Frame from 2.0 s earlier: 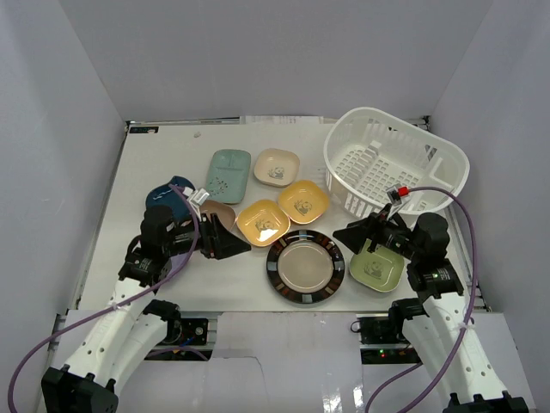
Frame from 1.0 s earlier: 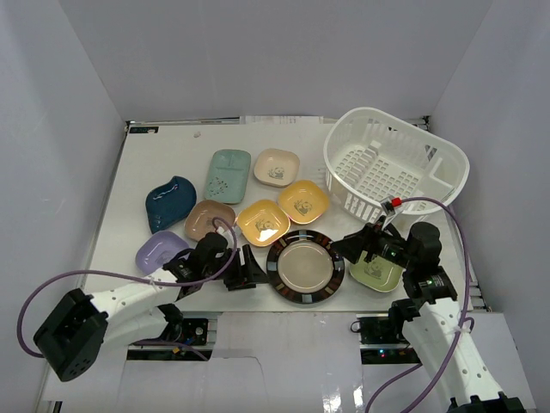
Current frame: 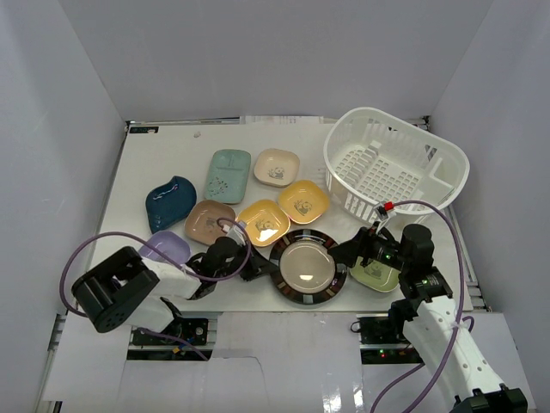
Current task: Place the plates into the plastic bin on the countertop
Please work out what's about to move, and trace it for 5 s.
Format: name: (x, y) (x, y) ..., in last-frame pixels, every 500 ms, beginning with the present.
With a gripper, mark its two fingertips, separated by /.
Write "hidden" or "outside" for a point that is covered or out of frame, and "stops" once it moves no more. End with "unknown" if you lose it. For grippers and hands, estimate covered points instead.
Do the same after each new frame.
round dark-rimmed plate: (308, 267) (293, 275) (297, 274) (304, 256) (310, 199) (361, 144) (376, 162) (383, 175) (386, 182) stops
robot's left gripper: (277, 268)/(277, 268) (261, 276)/(261, 276) (265, 273)/(265, 273) (267, 263)/(271, 262) (232, 214)/(256, 217) (222, 224)/(247, 228) (226, 227)/(250, 233) (225, 225)/(249, 230) (230, 212)/(256, 213) (173, 186)/(192, 173) (134, 221)/(147, 207)
robot's right gripper: (328, 249)/(339, 245) (325, 252)/(339, 247) (324, 260)/(338, 257) (326, 258)/(326, 258) (333, 204)/(333, 204) (396, 148)/(397, 149) (409, 172)/(409, 172) (399, 167)/(416, 183) (394, 154)/(417, 168) (301, 206)/(314, 201) (282, 243)/(293, 234)

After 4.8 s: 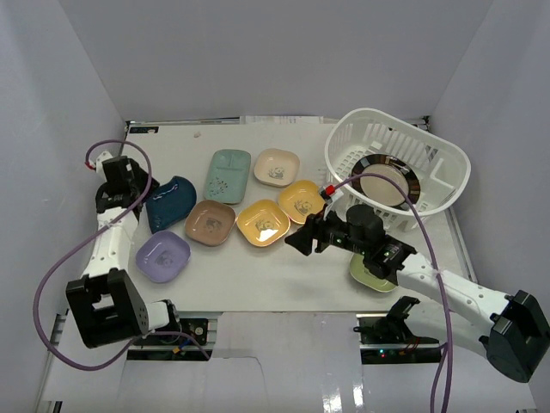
dark blue leaf-shaped plate: (170, 203) (170, 203) (165, 197) (166, 190) (207, 186) (238, 198) (320, 163) (371, 157) (378, 173) (383, 181) (390, 187)
robot's left gripper: (137, 197)/(152, 183) (147, 223)/(159, 210) (155, 202)/(155, 202) (138, 193)/(138, 193) (186, 196)/(186, 196) (212, 205)/(212, 205) (206, 175)/(216, 169) (205, 178)/(219, 169) (211, 183)/(223, 177) (210, 177)/(220, 172) (192, 178)/(205, 172)
robot's right gripper: (285, 238)/(297, 230) (279, 247)/(290, 238) (272, 255)/(283, 246) (251, 242)/(266, 229) (242, 188)/(261, 180) (251, 191)/(254, 190) (328, 158)/(329, 158) (407, 161)/(408, 162) (394, 166)/(406, 176) (385, 151)/(405, 162) (370, 148)/(391, 154)

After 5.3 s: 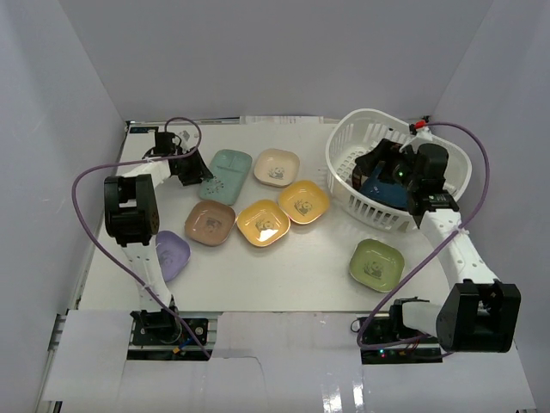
mint rectangular divided plate: (226, 177) (221, 173) (217, 170) (236, 186) (269, 174) (376, 142) (380, 168) (370, 168) stops
green square plate: (376, 265) (376, 265) (376, 265) (376, 265) (376, 265) (376, 265) (376, 265) (376, 265) (376, 265) (376, 265) (359, 261)
robot's left gripper: (202, 181)/(212, 176) (207, 179)/(207, 179) (202, 173)/(202, 173) (216, 190)/(216, 190) (215, 194)/(227, 189) (231, 210)/(248, 211) (233, 224)/(251, 225) (233, 240)/(251, 236) (239, 248)/(259, 245) (235, 237)/(256, 233) (233, 234)/(255, 230)
robot's right gripper: (356, 159)/(377, 163) (292, 188)/(310, 185) (250, 176)/(268, 172) (250, 188)/(267, 186) (262, 190)/(262, 190) (400, 155)/(401, 155) (390, 177)/(394, 181) (388, 163)/(409, 175) (339, 222)/(361, 221) (343, 257)/(365, 259) (347, 261)/(350, 261)

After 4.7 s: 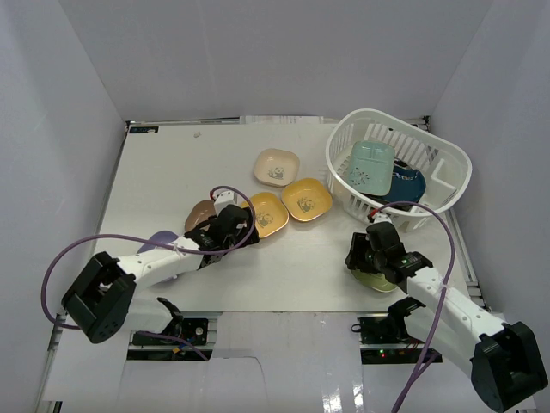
green square plate: (376, 265) (345, 257) (366, 175) (378, 141) (372, 162) stops
yellow square plate: (263, 216) (263, 216) (267, 220) (273, 211) (298, 176) (346, 158) (373, 158) (369, 164) stops
cream square plate: (277, 168) (277, 168) (277, 168) (277, 168) (277, 168) (277, 168) (277, 168) (277, 168) (277, 168) (275, 166) (303, 136)
robot's left gripper: (235, 236)/(256, 232) (236, 227)/(256, 223) (244, 227)/(247, 226) (246, 221)/(246, 221) (269, 177)/(269, 177) (331, 149)/(331, 149) (345, 152)/(368, 150) (251, 167)/(275, 164) (211, 237)/(234, 234) (217, 236)/(237, 233) (220, 237)/(230, 235)
robot's right gripper: (346, 261)/(361, 262) (334, 261)/(335, 261) (327, 171)/(327, 171) (367, 151)/(367, 151) (349, 157)/(373, 157) (401, 118)/(403, 119) (376, 146)/(381, 146) (301, 179)/(312, 175) (260, 189)/(273, 177) (260, 186)/(264, 182) (250, 153)/(250, 153)

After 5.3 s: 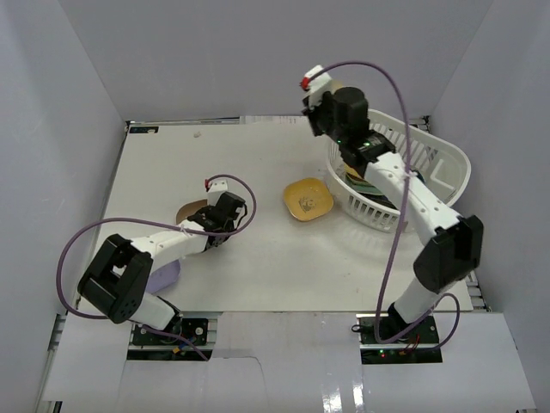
cream square plate: (337, 103) (365, 159) stops
brown square plate: (200, 219) (233, 192) hidden (366, 147) (371, 161) stops
yellow square plate: (308, 199) (308, 199) (308, 199) (308, 199) (308, 199) (308, 199) (308, 199) (300, 184) (306, 158) (364, 159) (373, 159)
purple square plate: (154, 268) (154, 268) (154, 268) (154, 268) (154, 268) (154, 268) (154, 268) (162, 257) (203, 216) (301, 152) (334, 132)
robot's left gripper: (223, 226)/(223, 226) (270, 182)/(270, 182) (356, 158)/(356, 158) (373, 166)/(387, 175) (301, 137)/(327, 144) (180, 242)/(196, 234) (163, 262)/(182, 248) (174, 254)/(174, 254) (223, 175)/(223, 175) (320, 147)/(320, 147) (376, 130)/(376, 130)
robot's right gripper: (305, 112)/(305, 112) (341, 161)/(344, 160) (396, 130)/(398, 130) (414, 147)/(415, 147) (357, 159)/(367, 156) (279, 214)/(291, 205) (284, 222)/(303, 210) (287, 210)/(288, 210) (302, 135)/(302, 135) (343, 152)/(362, 147) (447, 111)/(447, 111)

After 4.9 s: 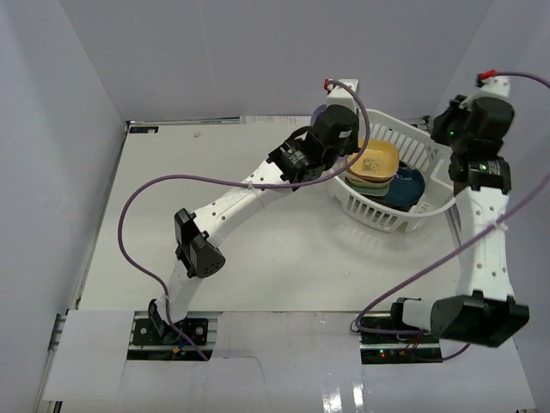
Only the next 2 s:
purple square plate: (327, 127) (351, 145) (366, 154) stops
robot's left gripper: (356, 132)/(356, 132) (387, 154)/(387, 154) (371, 129)/(401, 141) (236, 168)/(265, 175) (199, 227)/(221, 232)
robot's right gripper: (433, 119)/(435, 119) (430, 118)/(431, 118) (427, 114)/(431, 115) (338, 169)/(352, 158) (297, 233)/(311, 219)

